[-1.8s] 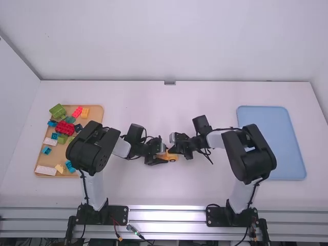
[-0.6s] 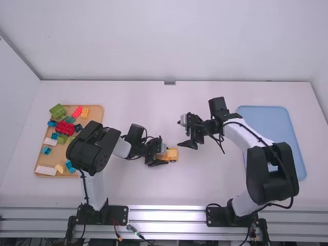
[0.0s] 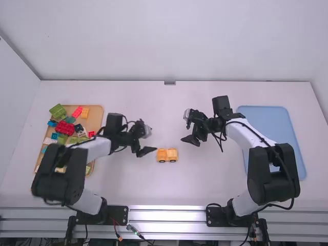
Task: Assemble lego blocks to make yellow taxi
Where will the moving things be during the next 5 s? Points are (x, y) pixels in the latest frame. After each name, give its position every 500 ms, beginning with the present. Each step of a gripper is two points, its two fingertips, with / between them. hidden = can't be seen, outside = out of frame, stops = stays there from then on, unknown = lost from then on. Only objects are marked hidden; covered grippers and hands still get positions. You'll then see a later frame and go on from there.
robot's left gripper: (152, 130)/(157, 149) (72, 143)/(95, 137) (47, 173)/(64, 154) (57, 171)/(69, 160) (57, 168)/(68, 156) (49, 170)/(60, 157) (53, 175)/(62, 164) (58, 173)/(66, 164) (60, 173)/(68, 165) (62, 172)/(67, 166) (63, 173)/(68, 167)
robot's right gripper: (182, 139)/(186, 120) (181, 125)/(188, 106) (185, 120)/(194, 103) stops

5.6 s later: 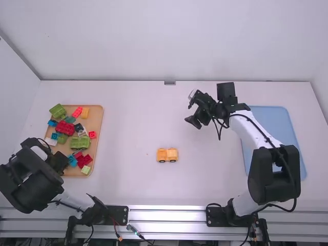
small yellow lego brick: hidden hidden (107, 121) hidden hidden hidden hidden hidden (168, 120) hidden hidden
robot's left gripper: (63, 170)/(66, 167) (61, 166)/(64, 163) (87, 128)/(91, 127) (132, 121)/(136, 122) (155, 119)/(158, 122) (162, 120)/(166, 123) (167, 122)/(170, 125) (170, 122)/(173, 125) (155, 120)/(159, 122) (101, 132)/(105, 131) (75, 156)/(79, 153)
robot's right gripper: (186, 119)/(195, 102) (183, 112)/(194, 97) (177, 110)/(187, 98) (165, 115)/(172, 101) (163, 121)/(171, 110) (164, 118)/(170, 111) (173, 113)/(182, 107) (183, 109)/(194, 106) stops

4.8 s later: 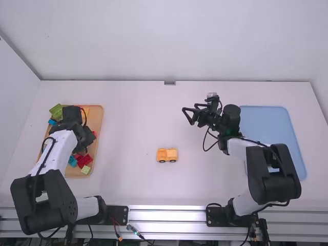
robot's left gripper: (84, 143)/(88, 140) (62, 164)/(65, 160) (56, 166)/(59, 162) (54, 167)/(61, 156) (58, 169)/(66, 155) (54, 167)/(63, 153) (57, 169)/(66, 157) (59, 167)/(64, 160) stops

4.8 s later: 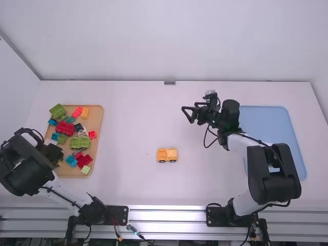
small yellow lego brick: (58, 163) (58, 163) (58, 163) hidden (138, 108) (156, 112) hidden hidden hidden hidden hidden
robot's left gripper: (58, 166)/(62, 160) (59, 165)/(62, 161) (59, 164)/(62, 161) (66, 137)/(70, 134) (129, 110)/(133, 111) (157, 113)/(160, 115) (165, 115)/(168, 119) (168, 114)/(171, 118) (169, 115)/(172, 119) (167, 116)/(171, 119) (163, 109)/(178, 125)
robot's right gripper: (182, 108)/(194, 103) (182, 108)/(194, 103) (182, 108)/(194, 103) (181, 108)/(193, 103) (174, 113)/(184, 106) (168, 117)/(175, 108) (165, 116)/(173, 109) (166, 116)/(174, 109) (167, 115)/(171, 111) stops

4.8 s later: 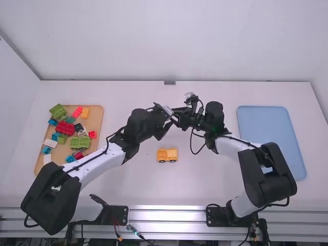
small yellow lego brick: hidden (173, 116) (165, 126) (158, 136) hidden hidden (147, 154) (147, 158) stops
robot's left gripper: (166, 113)/(174, 121) (157, 114)/(173, 127) (118, 118)/(136, 122) (88, 130)/(105, 124) (81, 134)/(99, 127) (77, 137)/(94, 128) (77, 137)/(94, 128) (78, 138)/(94, 129) (95, 134)/(112, 131) (108, 125)/(125, 130) (126, 131)/(133, 149)
robot's right gripper: (166, 113)/(168, 111) (173, 112)/(176, 110) (172, 118)/(176, 115) (154, 133)/(157, 128) (141, 153)/(142, 147) (143, 154)/(144, 149) (143, 156)/(144, 150) (142, 162)/(144, 144) (145, 140)/(152, 124) (168, 115)/(182, 102) (185, 111)/(201, 100)

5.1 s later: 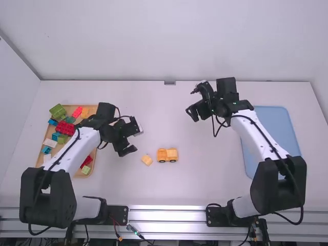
robot's left gripper: (130, 131)/(136, 150) (128, 149)/(147, 147) (133, 154)/(151, 143) (133, 162)/(150, 150) (137, 166)/(153, 153) (143, 162)/(151, 155) (143, 162)/(151, 154) (145, 161)/(150, 157) (142, 150)/(147, 149) (140, 146)/(143, 151) (145, 150)/(144, 156)
robot's right gripper: (186, 110)/(202, 100) (186, 109)/(203, 99) (186, 110)/(203, 100) (186, 110)/(203, 100) (186, 111)/(203, 101) (187, 112)/(202, 101) (187, 112)/(202, 101) (187, 112)/(202, 101) (187, 112)/(203, 101) (188, 111)/(204, 101) (194, 109)/(211, 100)

